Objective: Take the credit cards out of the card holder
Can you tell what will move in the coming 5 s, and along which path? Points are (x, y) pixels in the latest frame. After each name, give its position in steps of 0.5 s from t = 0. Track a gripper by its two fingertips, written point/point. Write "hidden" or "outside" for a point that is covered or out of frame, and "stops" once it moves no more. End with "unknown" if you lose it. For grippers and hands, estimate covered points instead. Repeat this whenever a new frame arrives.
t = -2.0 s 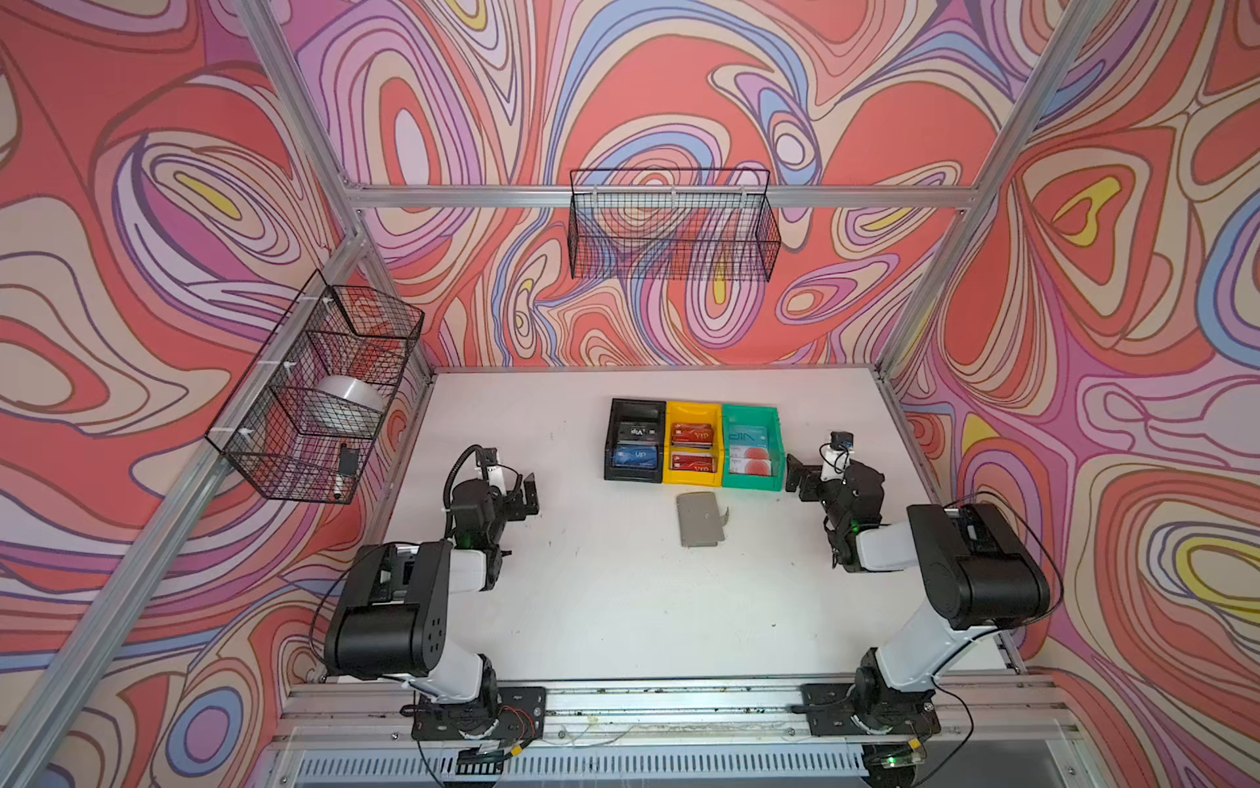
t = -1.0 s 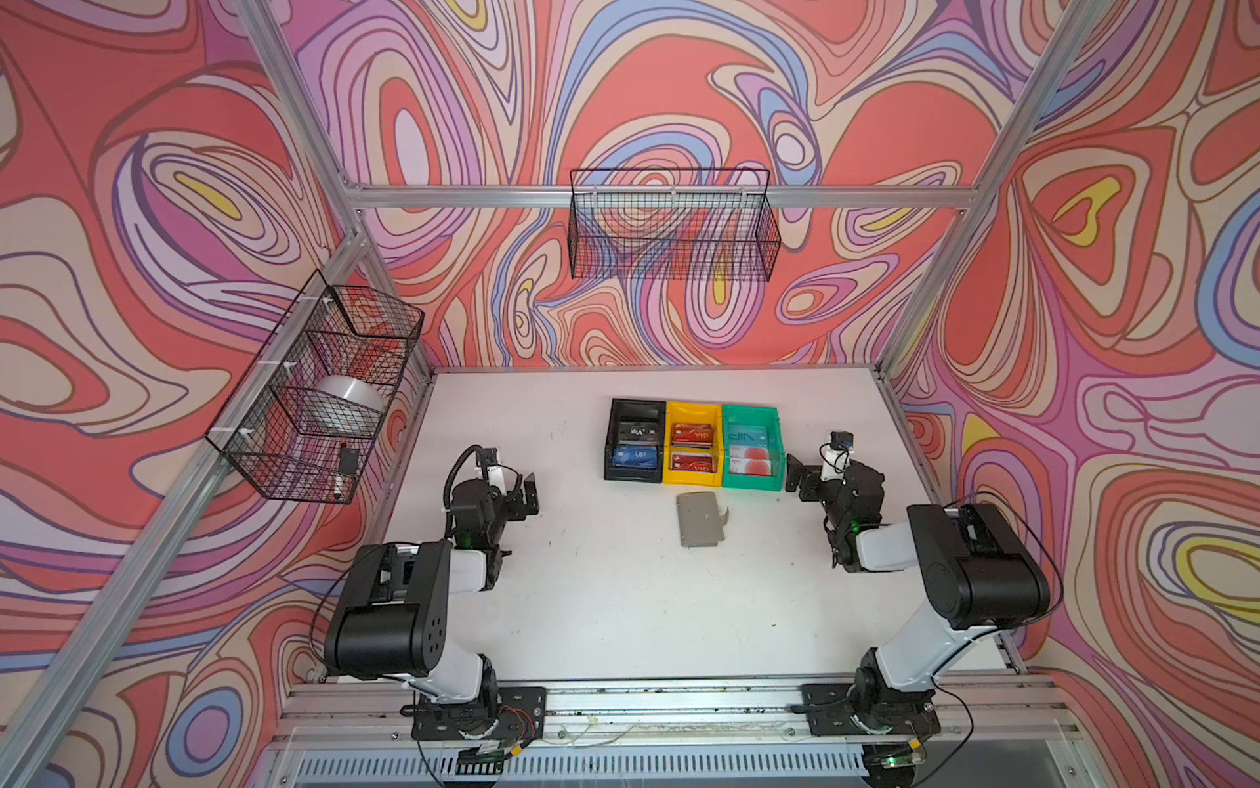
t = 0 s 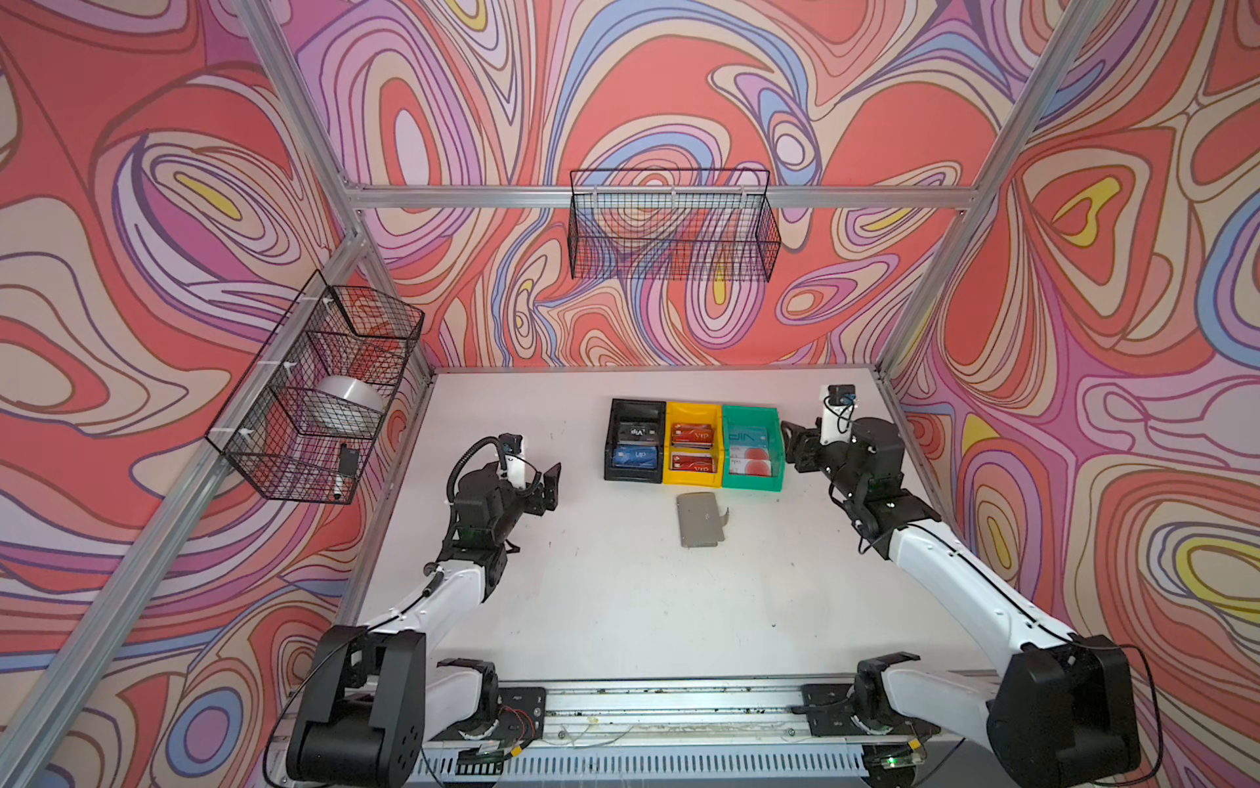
grey card holder: (699, 518) (699, 518) (699, 518) (699, 518) (699, 518) (699, 518) (699, 518) (698, 518) (692, 517) (676, 519) (663, 522)
robot's left gripper: (520, 458)/(559, 465) (567, 480)/(593, 483) (575, 502)/(594, 502) (607, 498)/(616, 498) (633, 506)/(643, 505) (658, 516)/(667, 515) (680, 517)/(684, 517) (680, 520)/(680, 520) (675, 520)/(675, 520) (668, 521)/(668, 521) (637, 526)/(637, 526)
robot's right gripper: (782, 424)/(815, 421) (698, 494)/(719, 489) (697, 494)/(707, 492) (713, 499)/(716, 498) (723, 506)/(724, 506) (722, 509)/(723, 509) (718, 510)/(718, 510) (713, 512)/(714, 512) (700, 502)/(702, 502) (675, 501)/(681, 500) (679, 504)/(685, 502)

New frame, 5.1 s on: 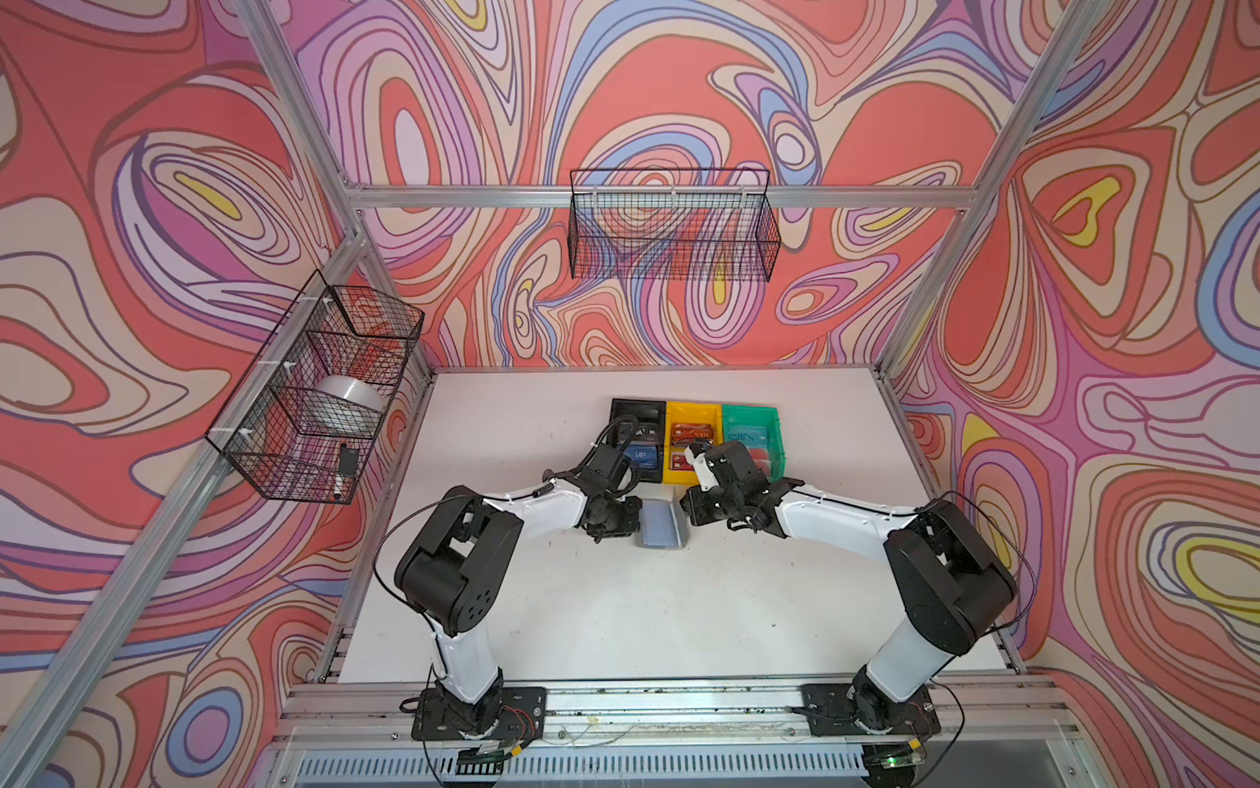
grey card holder: (661, 522) (672, 519) (680, 522) (687, 520) (690, 520) (691, 520) (678, 522) stops
robot's left gripper: (635, 527)/(635, 527) (647, 525)/(647, 525) (656, 521)/(656, 521) (668, 514)/(668, 514) (669, 517)/(669, 517) (663, 521)/(663, 521) (623, 502)/(625, 502) (639, 513)/(643, 510) (645, 524)/(649, 522) (654, 527)/(659, 524) (656, 526)/(661, 523)
robot's right gripper: (681, 504)/(686, 503) (698, 510)/(704, 509) (708, 503)/(721, 500) (694, 514)/(705, 512) (704, 511)/(714, 509) (694, 510)/(705, 507) (652, 518)/(661, 516) (648, 529)/(656, 528) (661, 505)/(666, 504) (688, 515)/(689, 515) (696, 520)/(696, 520)

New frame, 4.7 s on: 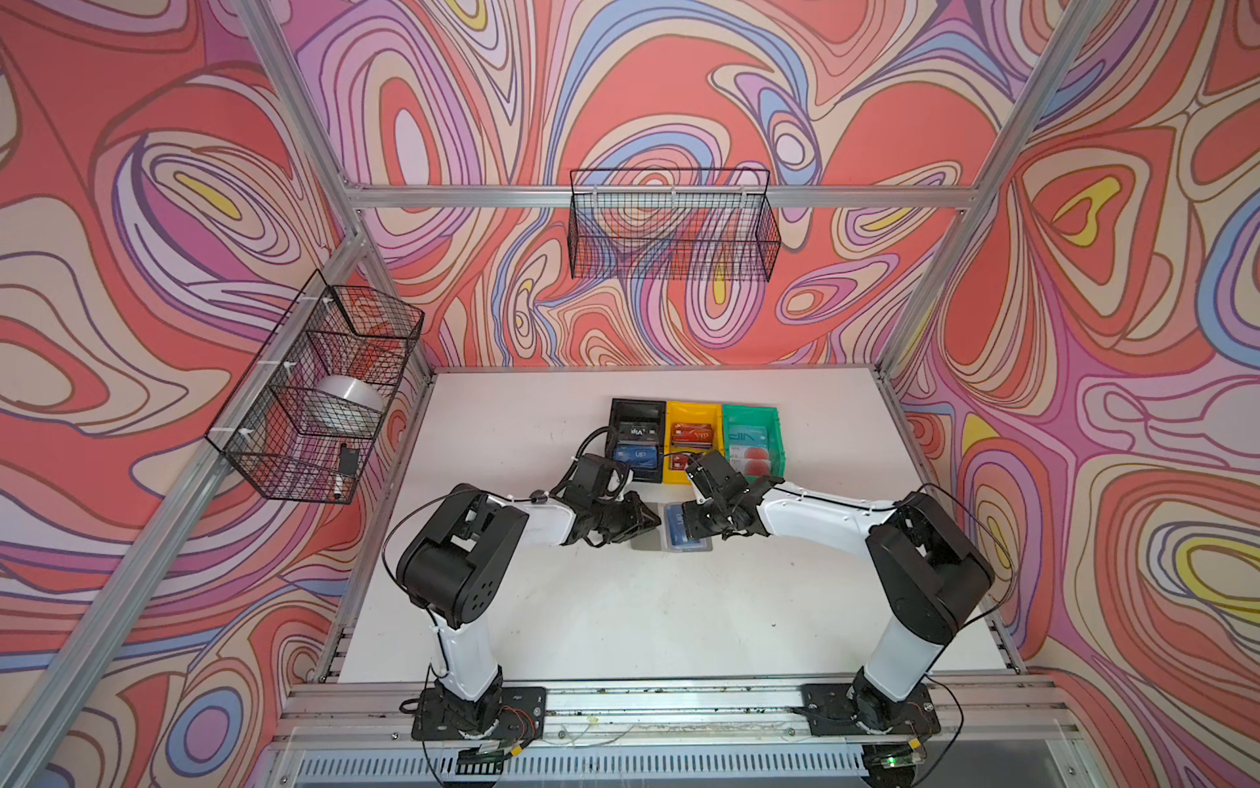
blue credit card: (683, 524) (681, 524) (678, 524) (677, 524) (677, 524) (676, 524) (667, 525) (657, 525) (654, 523) (664, 521) (666, 519)
robot's right gripper: (692, 521)/(693, 521) (695, 517)/(695, 517) (692, 514)/(692, 514) (691, 515)/(692, 514) (692, 515)/(692, 515) (692, 515)/(693, 515) (692, 516)/(693, 516) (693, 520)/(693, 520) (681, 505)/(694, 502) (676, 492)/(691, 488) (666, 506)/(675, 504)

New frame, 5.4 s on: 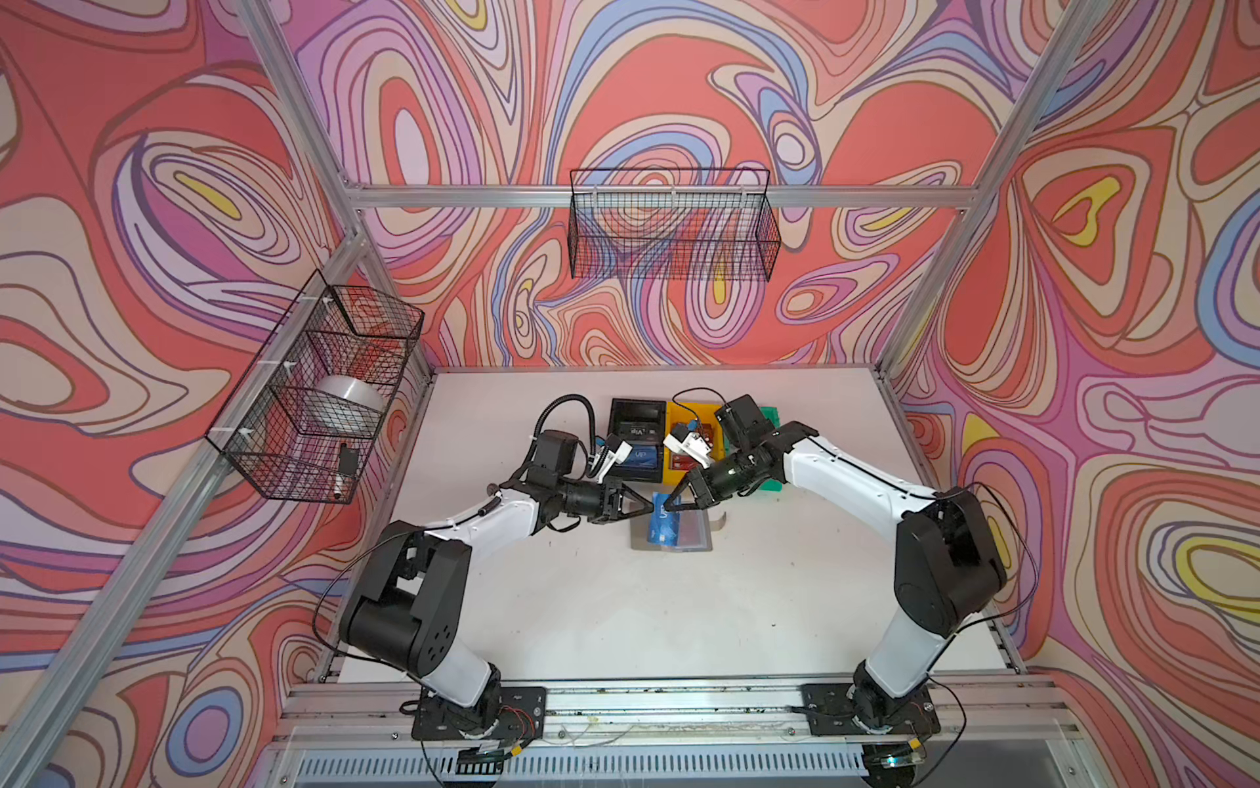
blue credit card: (664, 518) (652, 498) (644, 463) (646, 458) (653, 454) (647, 450) (641, 447) (639, 450) (648, 458) (649, 468) (653, 472)
robot's left gripper: (652, 509)/(652, 509) (633, 502)/(639, 500) (628, 477)/(635, 475) (626, 474)/(632, 472) (627, 462)/(632, 462) (630, 458)/(633, 457) (630, 458)/(632, 457) (633, 461)/(633, 461) (636, 466)/(636, 466) (636, 480)/(636, 480) (645, 480)/(645, 480)
robot's right gripper: (665, 508)/(666, 508) (656, 486)/(656, 486) (649, 451)/(649, 451) (654, 445)/(654, 445) (661, 443)/(661, 443) (653, 437)/(653, 437) (643, 435)/(643, 436) (643, 440)/(647, 441) (665, 399)/(672, 396) (672, 444)/(677, 441) (667, 453)/(671, 452)

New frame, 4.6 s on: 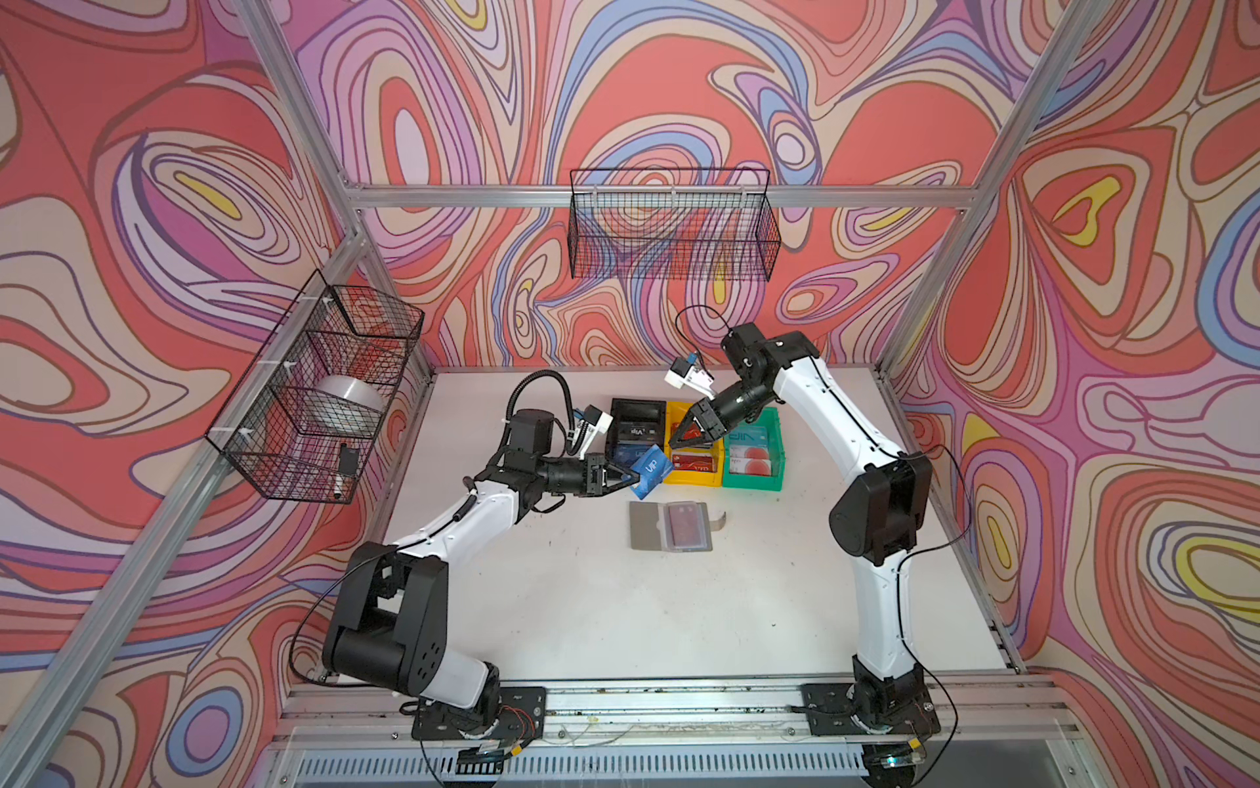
blue credit card: (650, 471) (654, 473) (656, 477) (650, 481) (642, 456) (632, 446) (635, 451) stops
robot's left gripper: (639, 479)/(639, 479) (646, 480)/(646, 480) (643, 483)/(644, 483) (615, 474)/(622, 472) (595, 478)/(607, 473) (590, 484)/(601, 478) stops
robot's right gripper: (672, 445)/(677, 443) (662, 458)/(666, 456) (658, 464)/(658, 464) (656, 469)/(656, 469) (646, 432)/(647, 432) (637, 431)/(637, 431) (641, 435)/(642, 436) (634, 444)/(635, 444) stops

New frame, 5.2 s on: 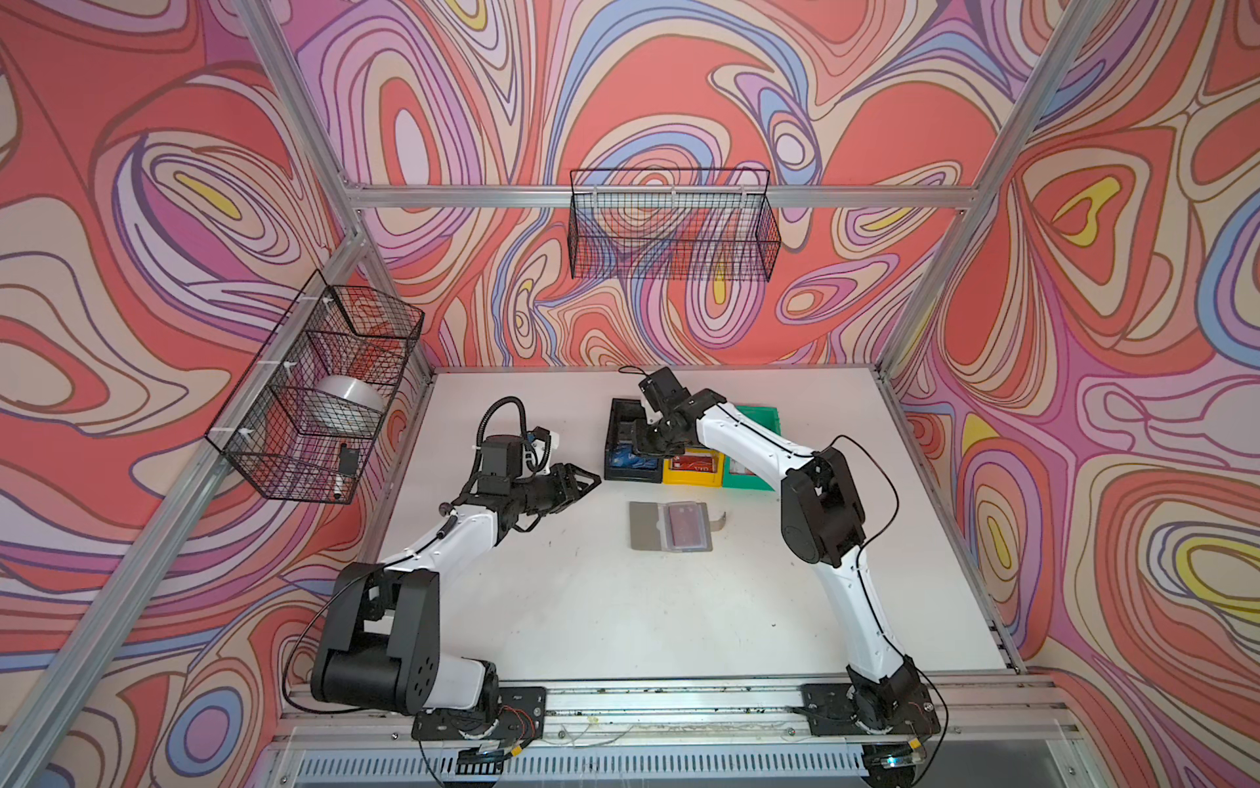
robot's left gripper: (589, 487)/(599, 480) (589, 488)/(599, 481) (615, 512)/(624, 506) (628, 516)/(630, 515) (627, 524)/(629, 523) stops
robot's right gripper: (633, 450)/(646, 450) (648, 445)/(664, 445) (685, 499)/(690, 499) (701, 517)/(702, 517) (705, 524)/(706, 524) (700, 524)/(700, 524) (697, 518)/(697, 518) stops

